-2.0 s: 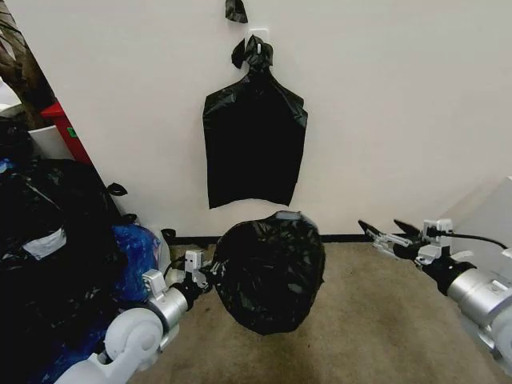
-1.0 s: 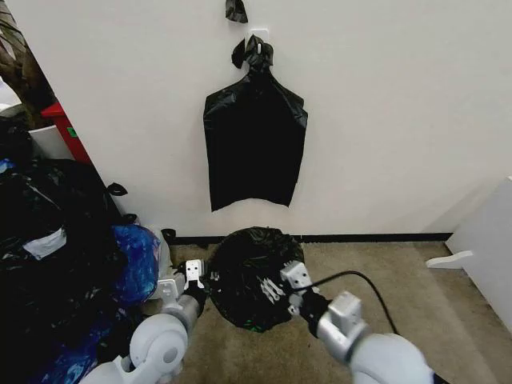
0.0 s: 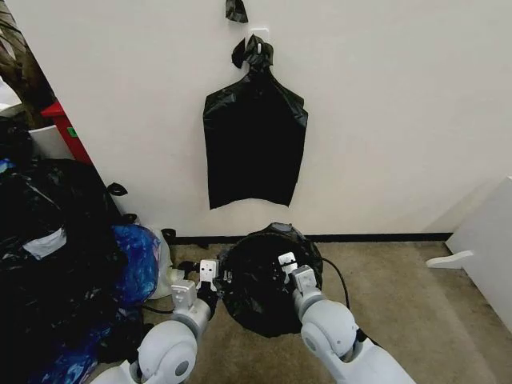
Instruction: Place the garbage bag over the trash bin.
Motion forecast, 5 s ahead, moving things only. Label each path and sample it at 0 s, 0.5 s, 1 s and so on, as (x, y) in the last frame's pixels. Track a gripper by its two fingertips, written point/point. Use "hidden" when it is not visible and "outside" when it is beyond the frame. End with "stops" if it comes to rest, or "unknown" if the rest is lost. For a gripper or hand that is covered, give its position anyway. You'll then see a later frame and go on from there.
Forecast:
black garbage bag: (270, 280) (275, 281) (285, 288) (280, 288) (278, 286) (279, 285) (280, 284) (285, 287) (290, 291) (287, 288) (283, 283)
white trash bin: (271, 280) (276, 281) (286, 288) (280, 288) (279, 286) (280, 285) (281, 284) (286, 287) (291, 291) (288, 288) (284, 283)
robot's left gripper: (231, 262)/(231, 262) (239, 263)/(239, 263) (247, 267)/(248, 267) (241, 264)/(241, 264) (237, 259)/(237, 259) (237, 258)/(238, 258) (240, 262)/(240, 262) (243, 264)/(243, 264) (249, 268)/(249, 268) (244, 262)/(244, 262) (241, 255)/(241, 256)
robot's right gripper: (275, 260)/(275, 260) (280, 264)/(280, 264) (282, 266)/(282, 266) (274, 265)/(274, 265) (262, 283)/(262, 283) (266, 276)/(266, 276) (276, 259)/(276, 259) (291, 260)/(291, 260) (298, 261)/(298, 261) (285, 266)/(285, 266) (291, 279)/(291, 279)

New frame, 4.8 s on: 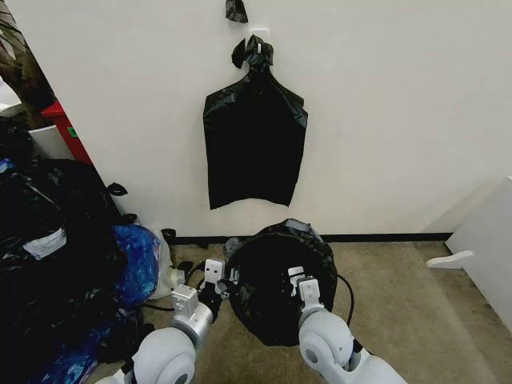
black garbage bag: (282, 282) (285, 283) (285, 284) (287, 286) (290, 291) (294, 295) (287, 287) (274, 280) (268, 274) (263, 262) (260, 255)
white trash bin: (282, 282) (286, 283) (286, 284) (288, 286) (291, 291) (294, 295) (287, 287) (275, 280) (268, 274) (263, 262) (261, 255)
robot's left gripper: (239, 256)/(239, 256) (241, 256)/(241, 256) (241, 259)/(241, 259) (241, 257)/(242, 257) (245, 263)/(245, 263) (249, 266)/(249, 266) (241, 259)/(242, 259) (234, 258)/(234, 258) (227, 261)/(227, 261) (228, 269)/(228, 268) (219, 258)/(219, 258)
robot's right gripper: (288, 277)/(288, 277) (290, 275)/(290, 275) (270, 275)/(270, 275) (266, 278)/(265, 278) (269, 258)/(269, 258) (280, 257)/(280, 257) (269, 262)/(269, 262) (250, 266)/(250, 266) (271, 255)/(256, 261) (320, 229)/(293, 228) (358, 263)/(342, 256)

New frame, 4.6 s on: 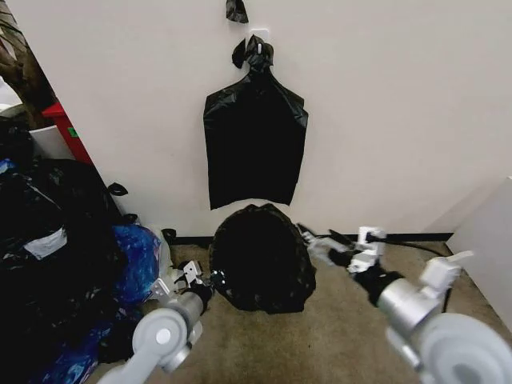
black garbage bag: (262, 259) (260, 254) (257, 249) (257, 247) (258, 250) (262, 251) (264, 253) (265, 253) (269, 254) (265, 253) (264, 250)
white trash bin: (262, 259) (261, 254) (260, 249) (260, 246) (261, 248) (266, 250) (266, 251) (267, 250) (272, 251) (267, 250) (267, 247)
robot's left gripper: (225, 266)/(225, 266) (220, 258)/(220, 258) (223, 260)/(223, 260) (224, 261)/(225, 261) (226, 262)/(226, 262) (230, 264)/(230, 264) (231, 264)/(231, 264) (230, 263)/(230, 263) (236, 263)/(236, 263) (231, 261)/(231, 261) (231, 260)/(231, 260)
robot's right gripper: (333, 229)/(309, 223) (355, 270)/(338, 262) (345, 265)/(324, 257) (340, 263)/(317, 257) (332, 256)/(309, 250) (345, 263)/(324, 255) (329, 256)/(307, 249) (332, 262)/(309, 255) (338, 271)/(319, 262) (341, 263)/(322, 256) (336, 287)/(317, 282)

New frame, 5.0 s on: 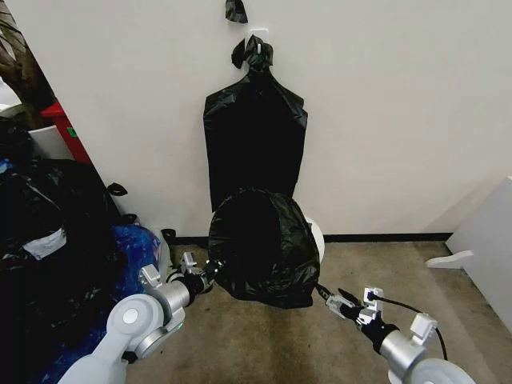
black garbage bag: (264, 250) (266, 249) (267, 248) (270, 249) (267, 251) (266, 257) (276, 275) (284, 289) (285, 288) (284, 284) (281, 279)
white trash bin: (267, 247) (269, 247) (271, 247) (274, 248) (272, 250) (268, 256) (278, 273) (286, 285) (287, 285) (286, 281) (283, 277)
robot's left gripper: (231, 260)/(231, 260) (227, 261)/(227, 261) (231, 264)/(231, 264) (239, 266)/(239, 266) (238, 265)/(239, 264) (228, 250)/(228, 250) (241, 252)/(241, 252) (243, 254)/(244, 254) (248, 255)/(248, 255) (242, 251)/(242, 251) (243, 251)/(243, 252)
robot's right gripper: (336, 287)/(317, 282) (343, 290)/(325, 288) (319, 296)/(301, 299) (336, 299)/(317, 298) (339, 305)/(318, 313) (411, 265)/(387, 265) (377, 240)/(357, 230) (357, 238)/(331, 236) (372, 244)/(347, 239) (365, 242)/(342, 237) (365, 244)/(344, 237)

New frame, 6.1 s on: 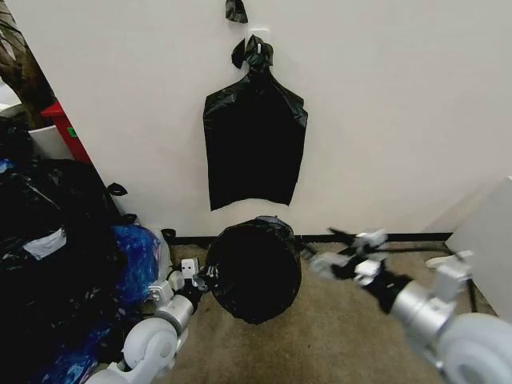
black garbage bag: (254, 270) (260, 264) (266, 259) (268, 261) (270, 262) (272, 263) (279, 267) (280, 267) (281, 266) (286, 267) (280, 267)
white trash bin: (254, 270) (261, 264) (267, 259) (269, 261) (271, 262) (273, 263) (280, 267) (280, 267) (282, 266) (287, 267) (281, 267)
robot's left gripper: (220, 257)/(220, 257) (226, 251)/(226, 251) (231, 248)/(231, 248) (234, 247)/(234, 247) (235, 245)/(235, 245) (235, 248)/(235, 248) (241, 250)/(241, 250) (243, 251)/(243, 251) (247, 252)/(247, 252) (254, 255)/(254, 255) (247, 248)/(247, 248)
robot's right gripper: (322, 230)/(293, 242) (263, 258)/(245, 264) (256, 265)/(255, 265) (247, 263)/(247, 263) (262, 257)/(262, 257) (266, 252)/(266, 252) (286, 252)/(286, 252) (275, 246)/(275, 246) (279, 244)/(279, 244) (281, 244)/(281, 244) (265, 247)/(265, 247)

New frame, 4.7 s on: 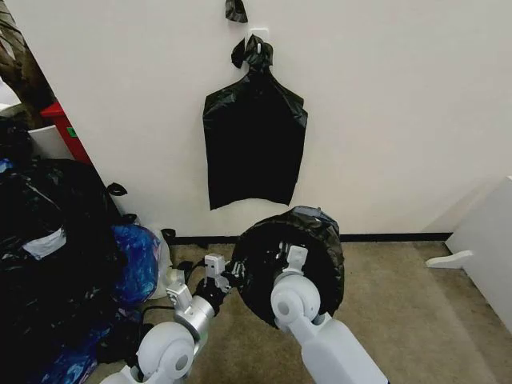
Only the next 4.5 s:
black garbage bag: (288, 267) (275, 267) (263, 266) (266, 278) (273, 294) (278, 306) (278, 306) stops
white trash bin: (289, 267) (276, 267) (263, 266) (266, 278) (273, 292) (279, 304) (279, 305) stops
robot's left gripper: (252, 254)/(252, 254) (242, 248)/(242, 248) (229, 253)/(230, 253) (228, 274)/(229, 274) (241, 291)/(241, 291) (239, 288)/(250, 286) (223, 292)/(249, 285) (214, 286)/(243, 279) (202, 220)/(233, 227) (134, 233)/(169, 240)
robot's right gripper: (280, 245)/(280, 245) (251, 253)/(251, 253) (265, 250)/(265, 250) (320, 215)/(320, 215) (381, 236)/(370, 237) (397, 241)/(364, 242) (399, 236)/(361, 237) (393, 231)/(355, 232) (386, 241)/(349, 241) (384, 253)/(348, 252)

